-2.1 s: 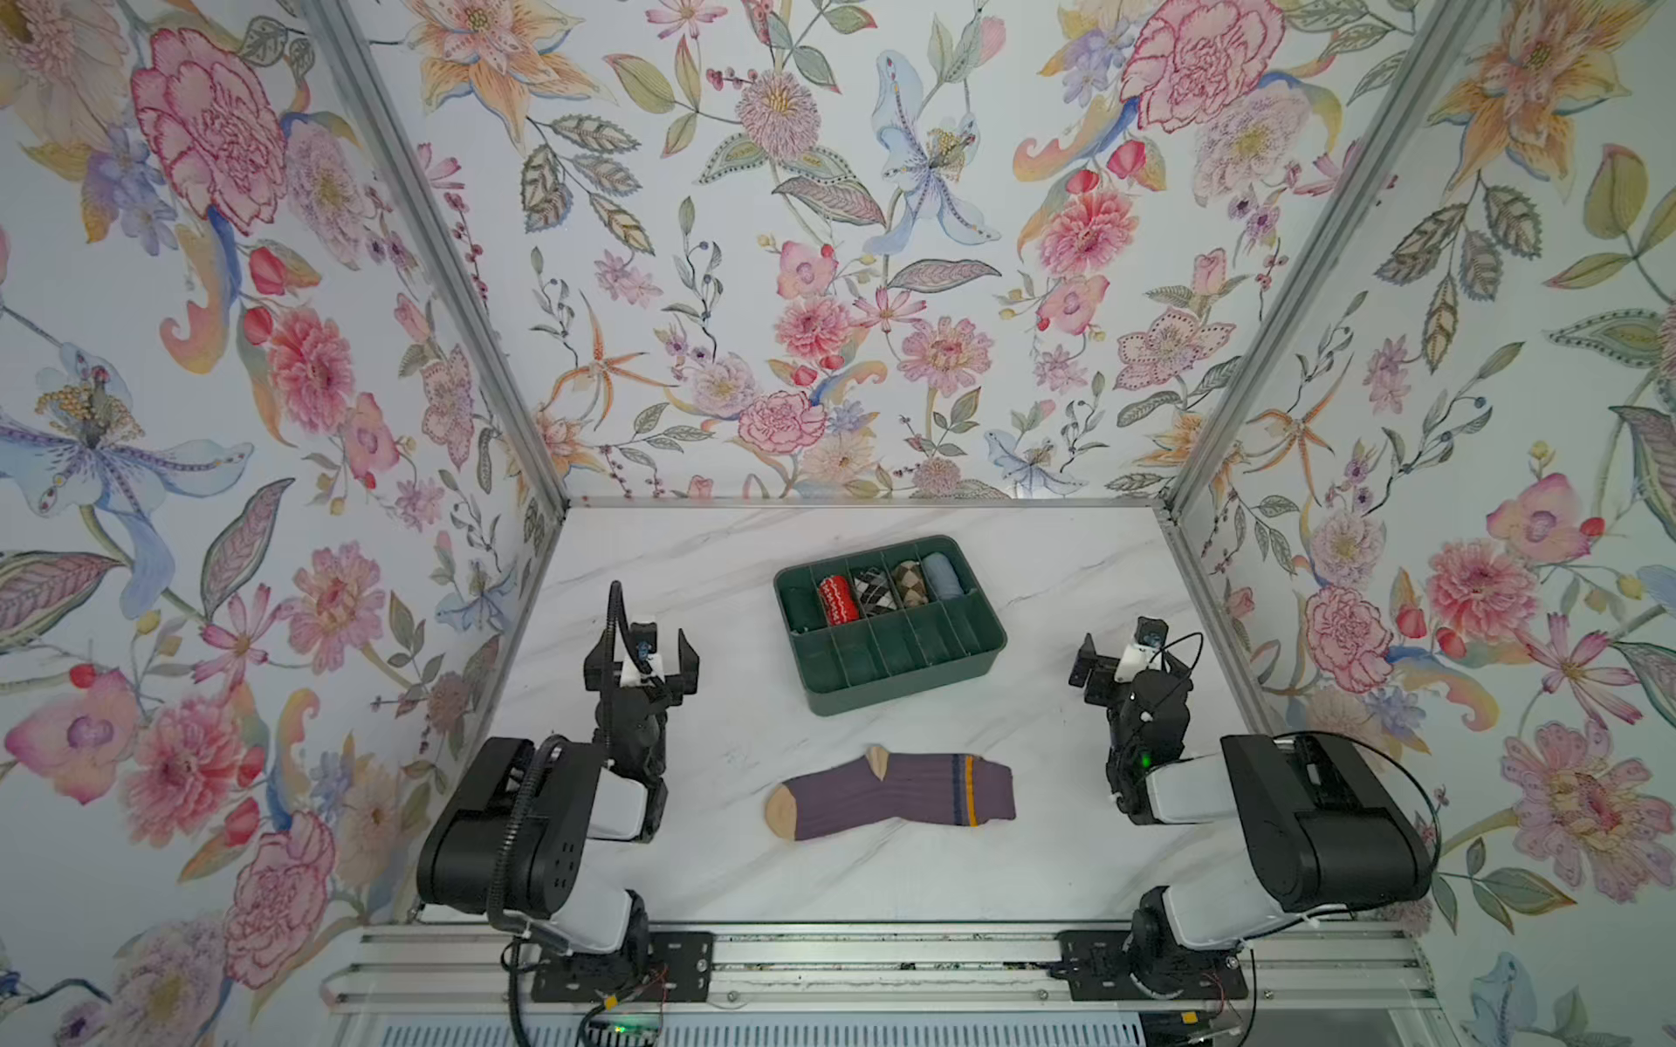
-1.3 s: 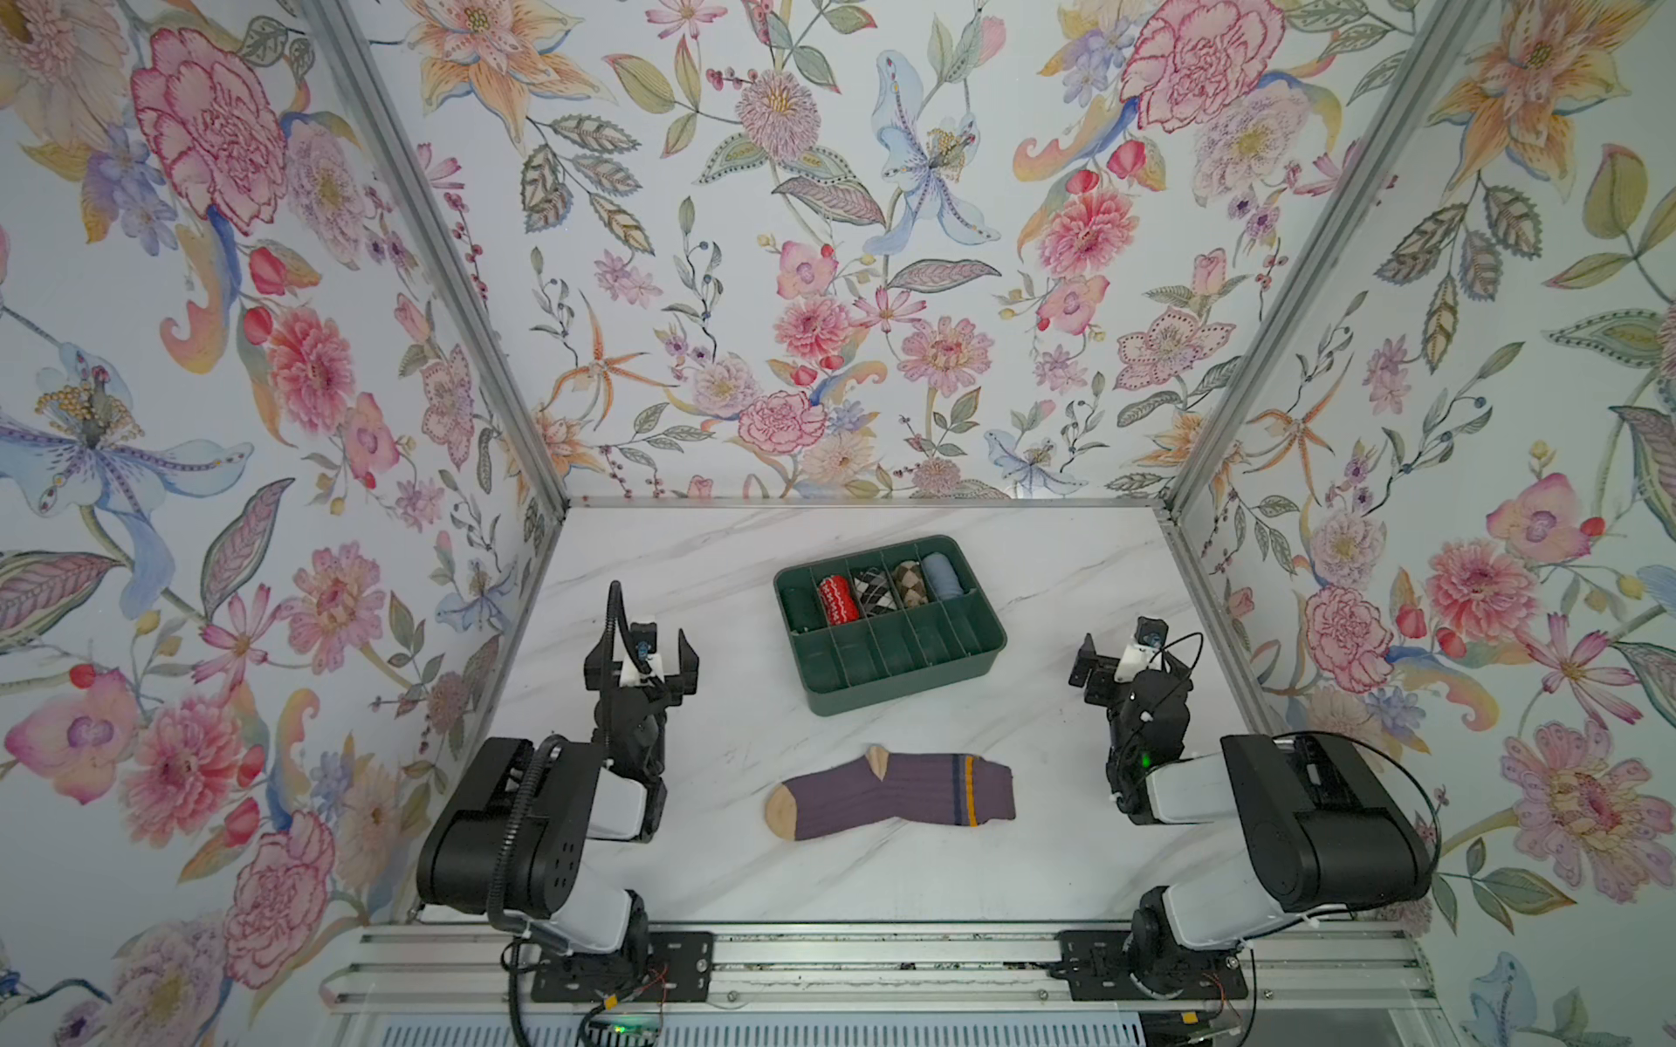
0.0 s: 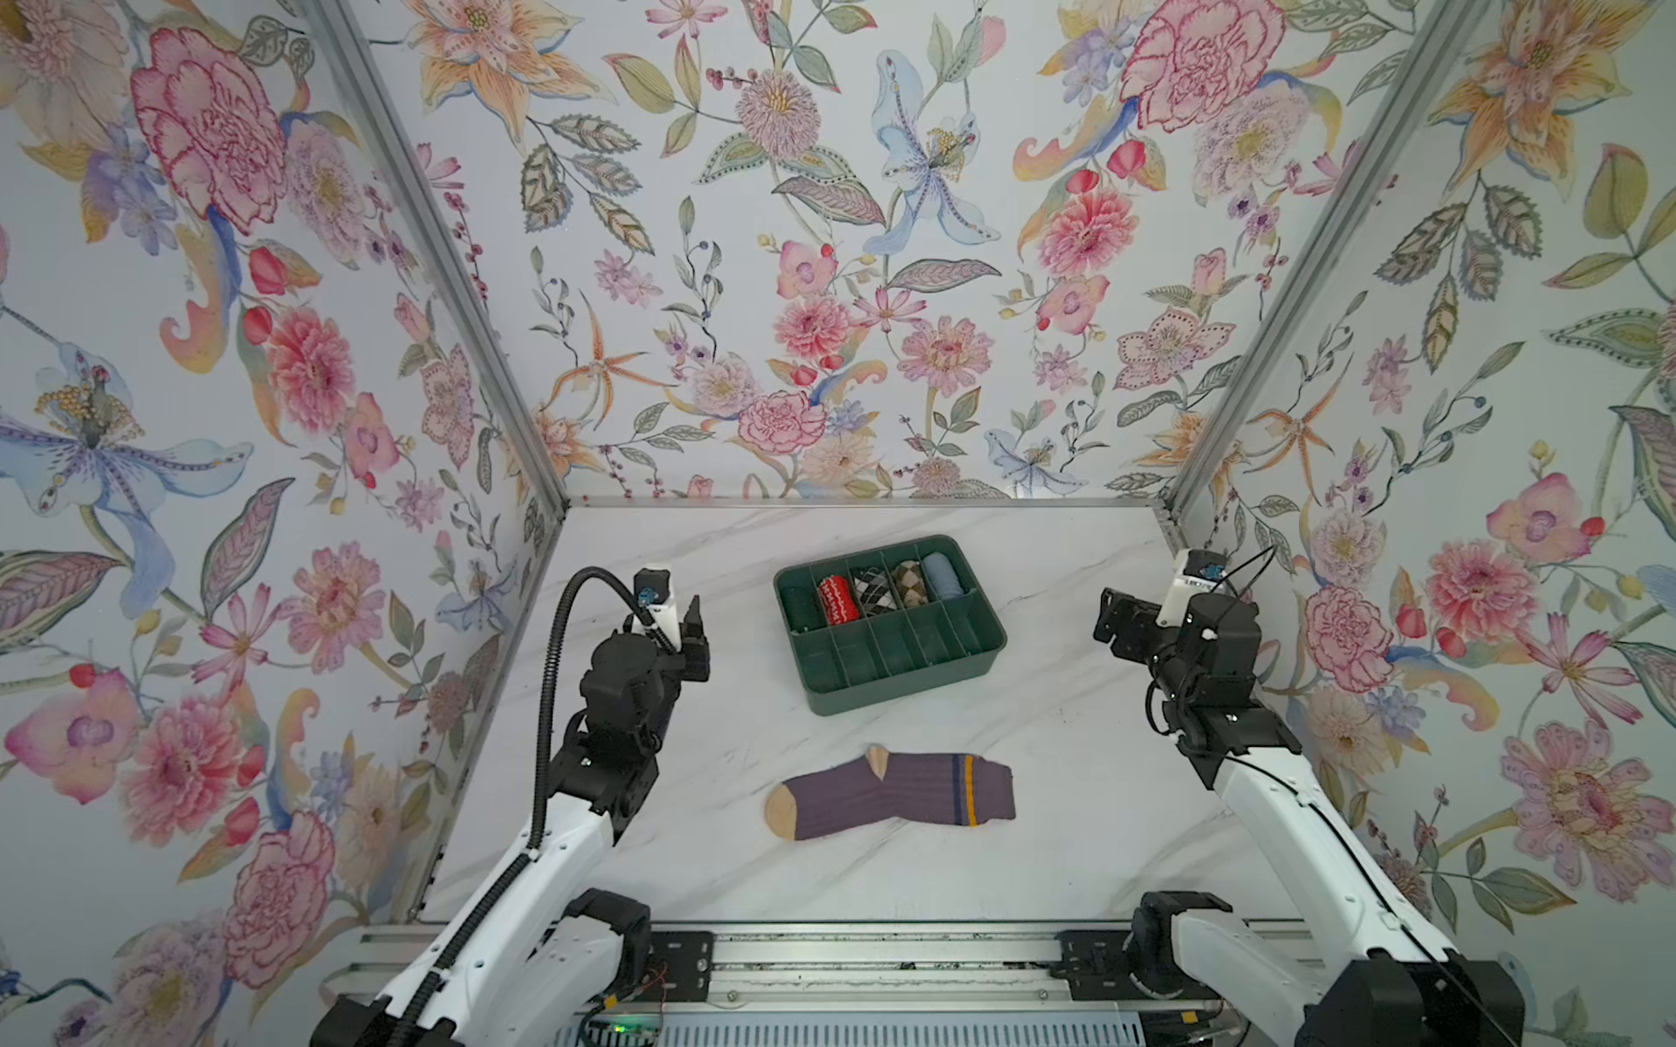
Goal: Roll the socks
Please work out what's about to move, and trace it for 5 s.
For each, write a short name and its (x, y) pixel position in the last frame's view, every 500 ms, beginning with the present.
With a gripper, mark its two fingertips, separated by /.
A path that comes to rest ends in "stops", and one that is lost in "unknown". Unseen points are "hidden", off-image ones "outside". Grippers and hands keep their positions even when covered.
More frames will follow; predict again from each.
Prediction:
green divided organizer tray: (888, 623) (888, 623) (888, 623) (888, 623) (893, 620) (893, 620) (890, 613) (885, 600) (884, 591) stops
robot's left gripper: (666, 597)/(698, 600) (781, 608)/(799, 615) (820, 662)/(832, 668) (834, 687)/(844, 693) (847, 684)/(855, 690) (866, 723)/(873, 729) (884, 695)/(891, 701) (895, 670)/(902, 675) (903, 644)/(909, 649) (899, 642)/(906, 647) (880, 659)/(887, 665)
robot's right gripper: (1108, 591)/(1169, 607) (1063, 667)/(1107, 679) (1019, 768)/(1040, 773) (1010, 790)/(1033, 796) (1002, 785)/(1026, 792) (1000, 785)/(1025, 792) (1004, 785)/(1028, 793) (1003, 784)/(1027, 792) (1001, 781)/(1024, 789) (1001, 781)/(1017, 788) (1005, 784)/(1006, 785)

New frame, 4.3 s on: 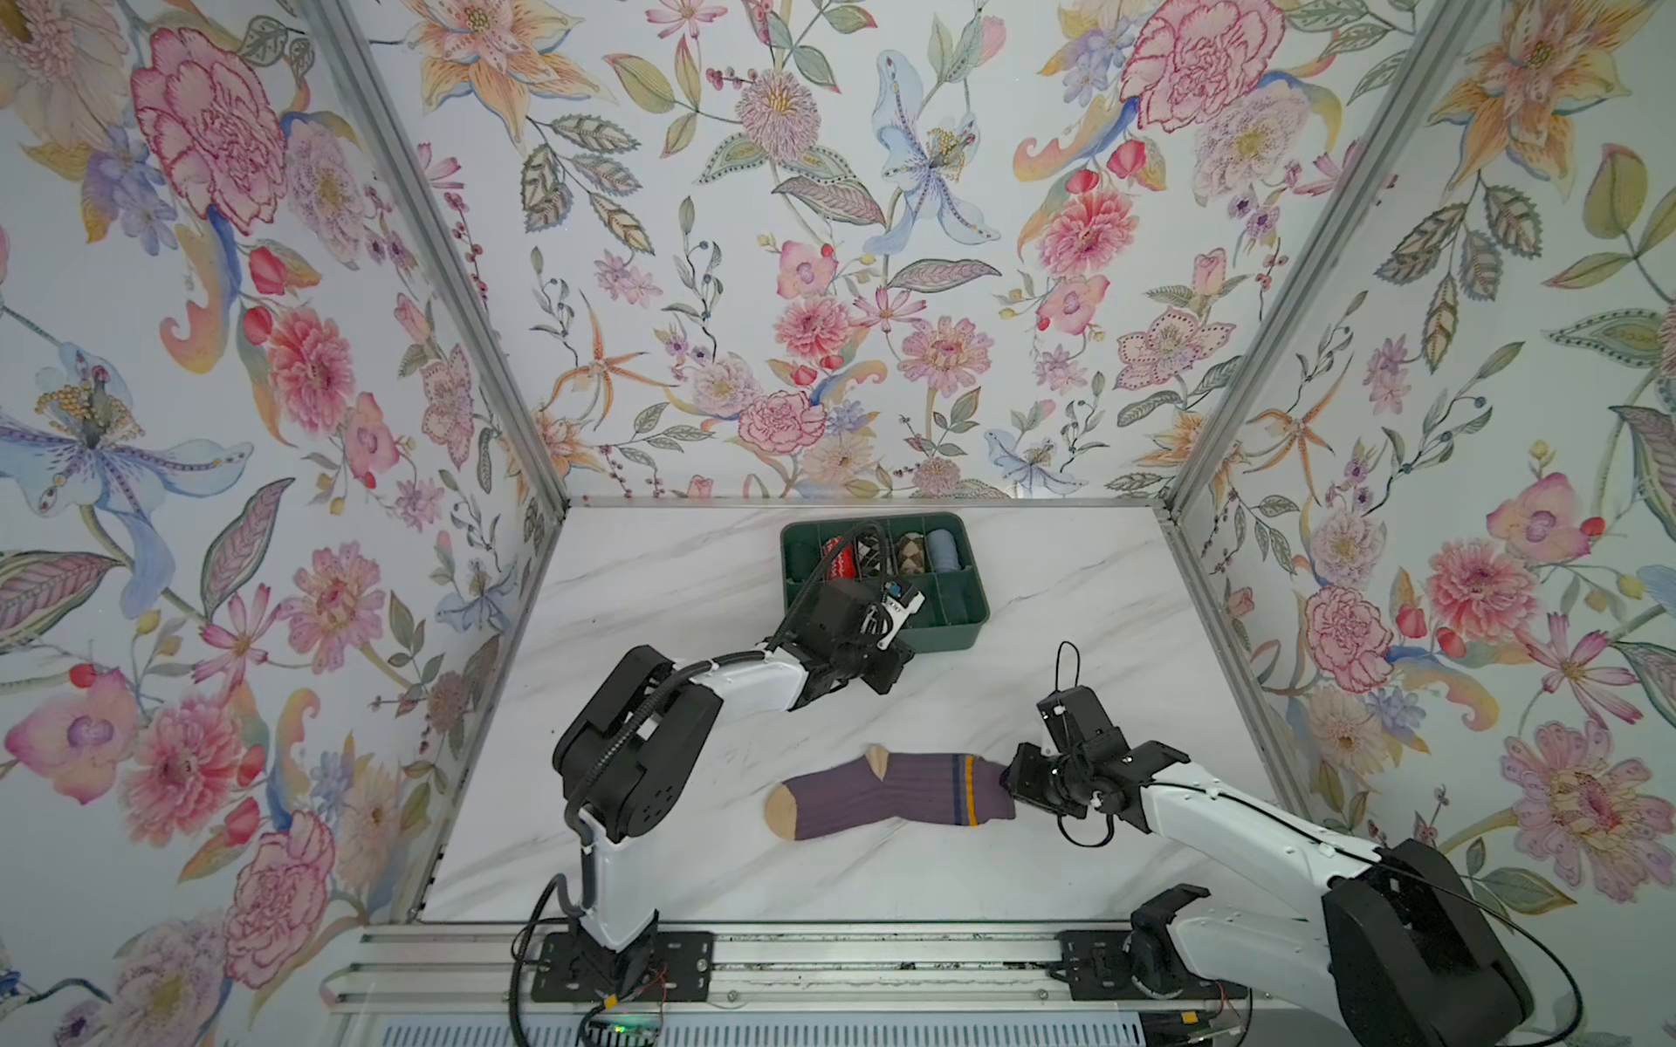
robot's left gripper: (906, 647)/(912, 652) (885, 654)/(892, 659) (880, 659)/(887, 665) (884, 668)/(891, 674) (892, 681)/(899, 686) (894, 685)/(900, 690) (901, 687)/(906, 692) (909, 691)/(914, 696) (920, 695)/(921, 696) (959, 719)/(960, 720) (972, 754)/(972, 755)
robot's right gripper: (1002, 781)/(1019, 787) (1003, 783)/(1013, 787) (1006, 783)/(1007, 783) (1029, 760)/(1029, 761) (1016, 740)/(1016, 740) (983, 746)/(984, 746) (959, 748)/(960, 748) (952, 759)/(956, 760) (954, 741)/(969, 747) (995, 747)/(1010, 754) (997, 765)/(1013, 773)

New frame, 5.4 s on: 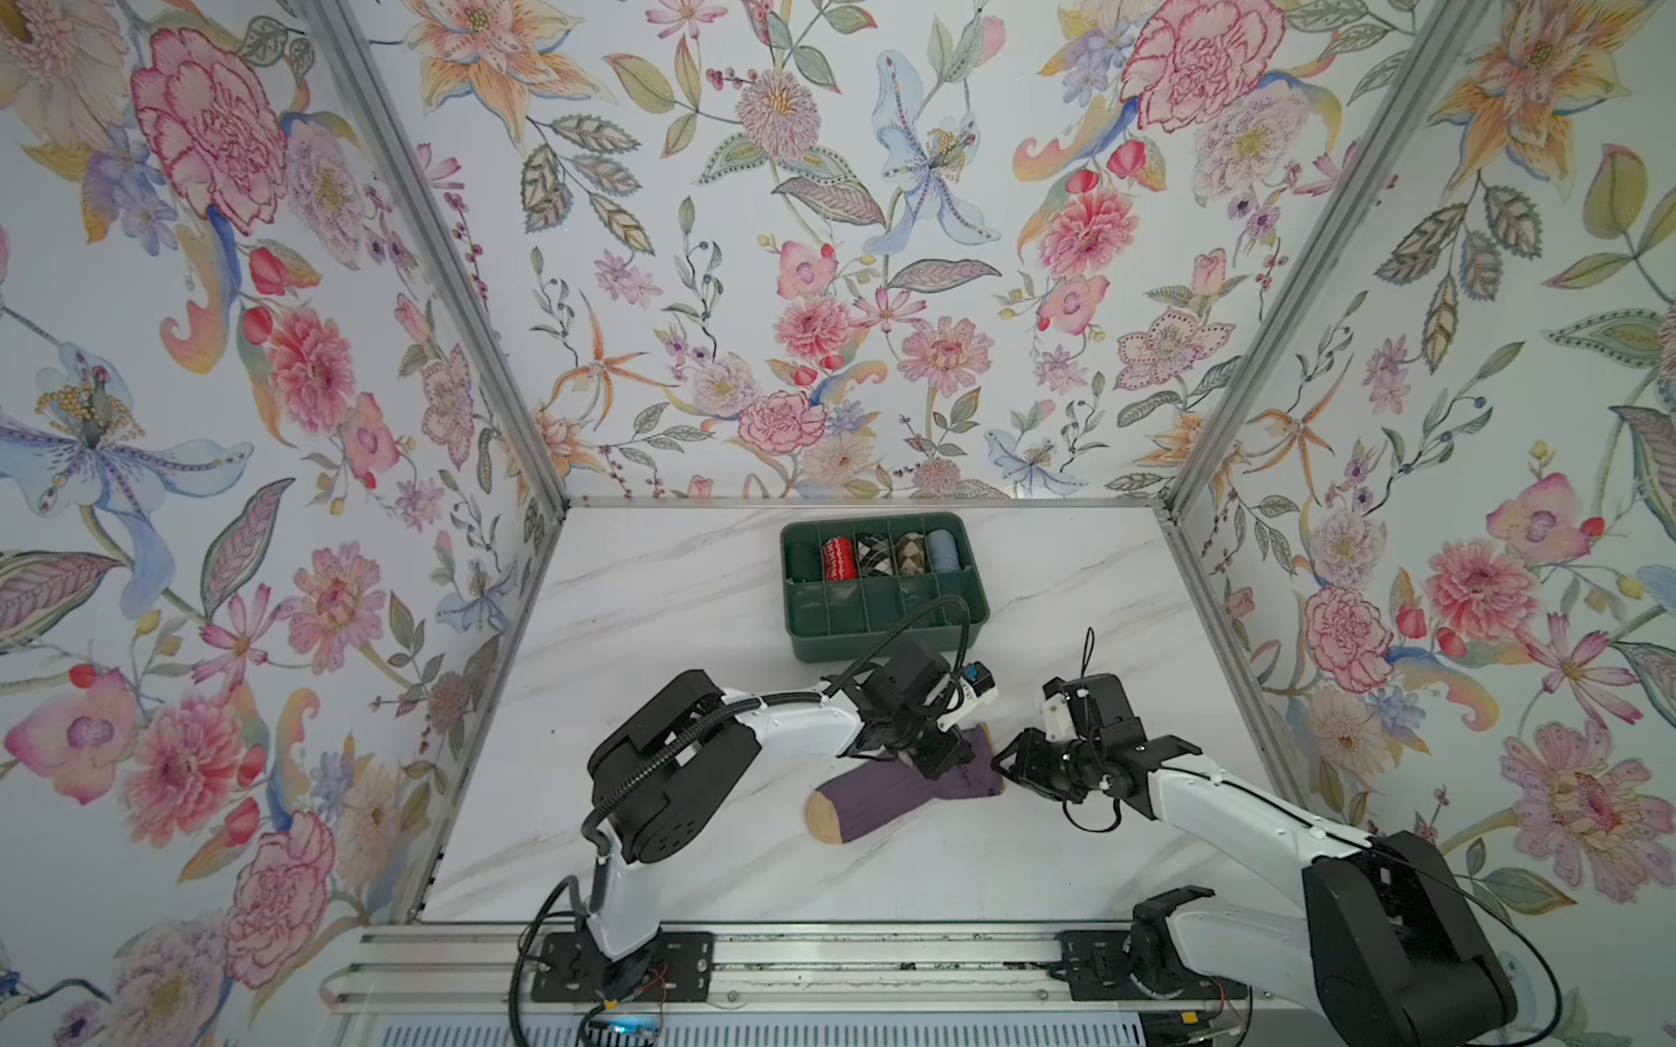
purple sock: (906, 783) (906, 783) (906, 783) (906, 783) (908, 783) (916, 778) (930, 773) (939, 770) (925, 775) (905, 783) (889, 790)
robot's left gripper: (972, 757)/(972, 758) (970, 758)/(971, 759) (967, 760)/(967, 761) (966, 762)/(967, 762) (968, 761)/(969, 762) (965, 759)/(965, 760) (936, 777)/(937, 778) (912, 762)/(913, 763) (899, 733)/(900, 733) (896, 734)/(897, 734) (900, 748)/(900, 749)
robot's right gripper: (993, 764)/(1009, 771) (990, 765)/(1005, 773) (985, 761)/(1000, 768) (978, 756)/(991, 763) (983, 758)/(991, 762) (991, 760)/(993, 761) (1006, 755)/(1009, 756) (1016, 751)/(1020, 751) (1006, 753)/(1009, 752) (987, 756)/(989, 755) (974, 756)/(977, 755)

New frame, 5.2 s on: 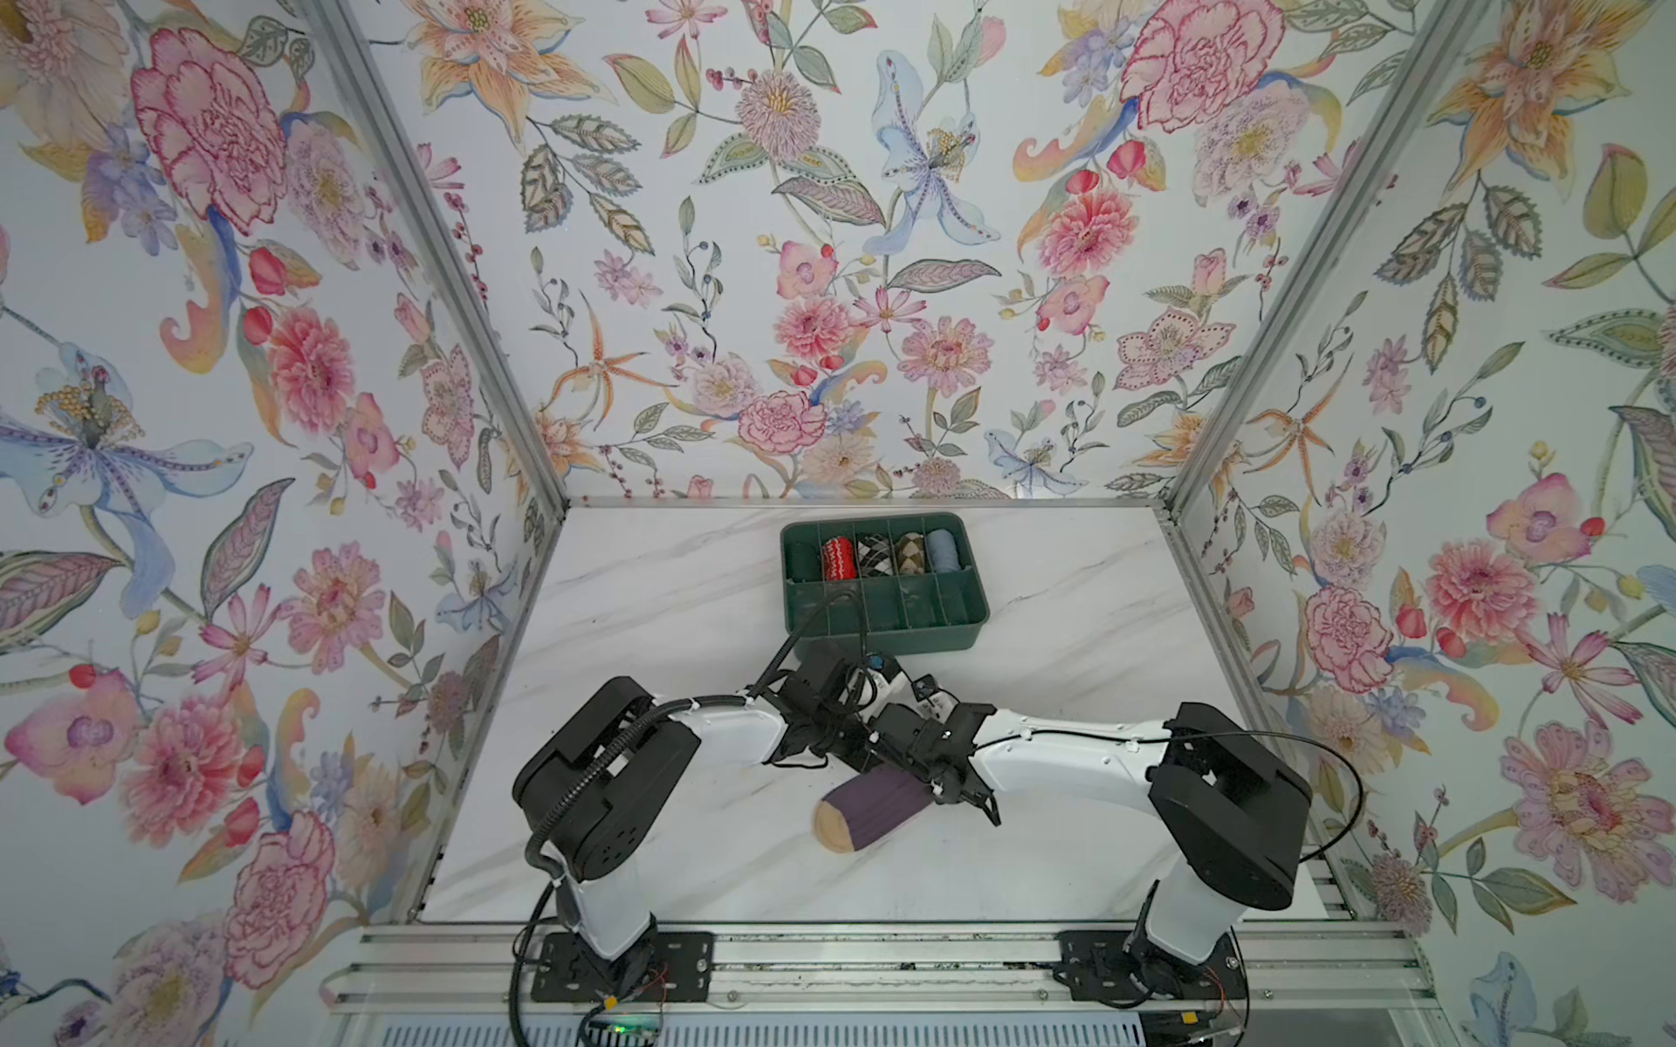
robot's left gripper: (899, 751)/(900, 751) (897, 757)/(898, 757) (897, 758)/(898, 758) (898, 757)/(898, 757) (901, 751)/(902, 751) (903, 747)/(904, 748) (910, 735)/(911, 735) (938, 739)/(939, 739) stops
robot's right gripper: (969, 755)/(972, 754) (955, 761)/(958, 759) (943, 767)/(953, 762) (935, 771)/(949, 764) (933, 767)/(952, 763) (924, 768)/(942, 765) (930, 766)/(931, 766) (926, 764)/(926, 764) (926, 764)/(926, 764) (930, 758)/(943, 760) (963, 771)/(978, 775)

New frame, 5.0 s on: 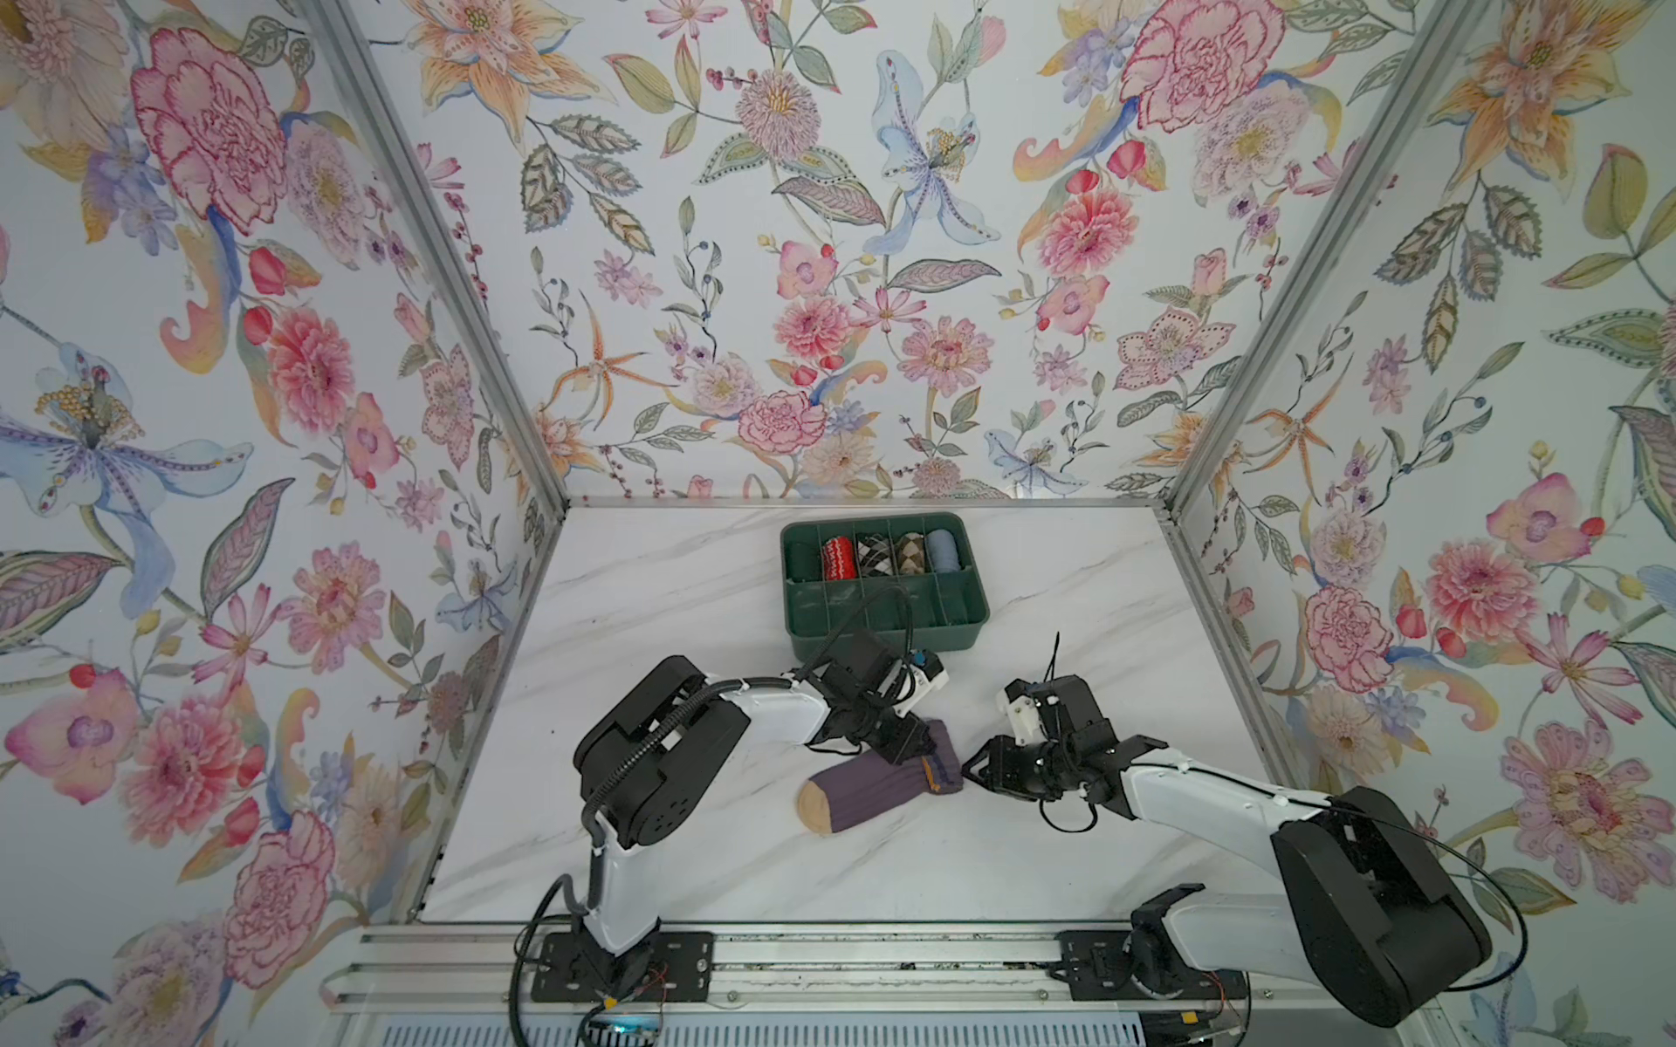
robot's left gripper: (932, 749)/(933, 749) (933, 749)/(934, 750) (933, 750)/(934, 751) (934, 750)/(934, 751) (932, 751)/(932, 752) (914, 764)/(915, 765) (909, 765)/(910, 766) (899, 764)/(899, 764) (891, 761)/(892, 761) stops
robot's right gripper: (963, 771)/(978, 775) (954, 764)/(969, 770) (945, 762)/(958, 769) (937, 759)/(948, 764) (942, 762)/(945, 763) (946, 760)/(950, 761) (960, 754)/(965, 754) (971, 749)/(977, 748) (972, 743)/(977, 741) (959, 751)/(963, 748) (950, 757)/(956, 751)

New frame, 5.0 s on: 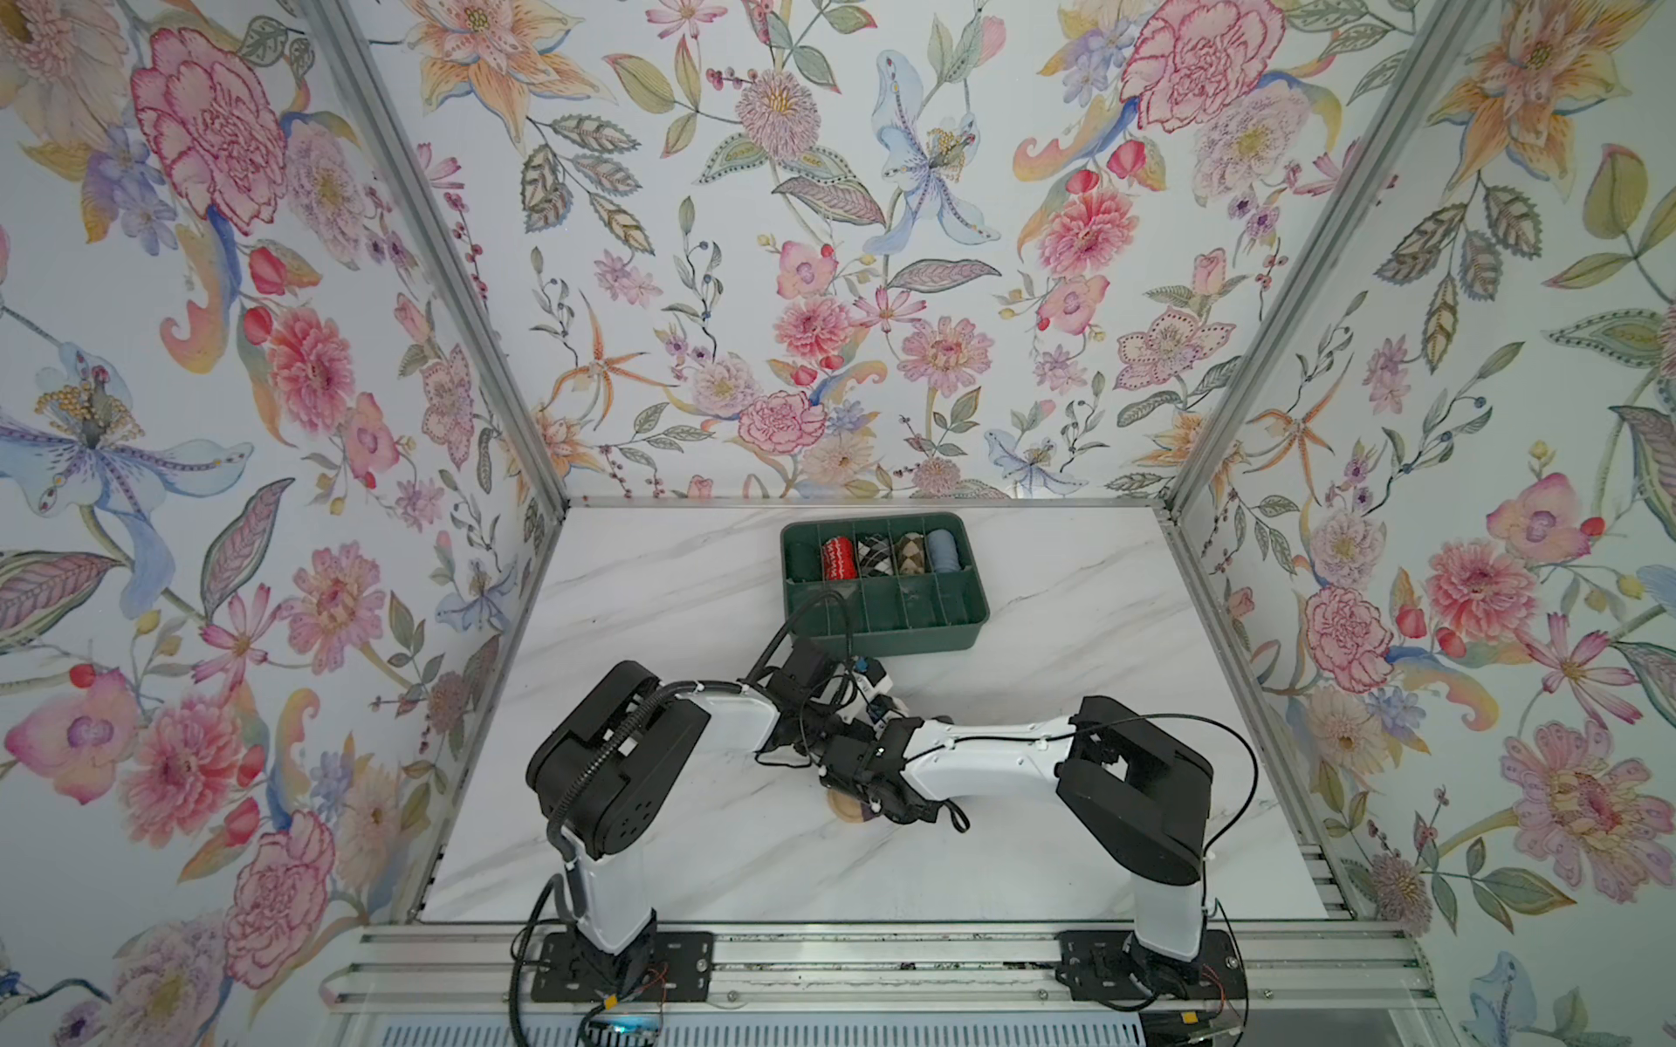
purple sock: (877, 777) (872, 775) (870, 775) (870, 778) (868, 779) (862, 765) (851, 760) stops
robot's left gripper: (884, 757)/(885, 758) (882, 758)/(883, 759) (880, 758)/(881, 758) (881, 760)/(881, 761) (884, 755)/(884, 755) (883, 738)/(883, 739) (876, 722)/(877, 723) (884, 720)/(885, 720) (892, 732)/(892, 732) (886, 749)/(887, 749) (891, 749)/(892, 750)
robot's right gripper: (950, 757)/(956, 751) (943, 760)/(951, 753) (933, 762)/(942, 754) (923, 769)/(933, 760) (916, 774)/(931, 762) (895, 768)/(914, 757) (885, 765)/(903, 754) (873, 762)/(892, 751) (878, 764)/(897, 752) (881, 768)/(903, 754) (882, 778)/(907, 763)

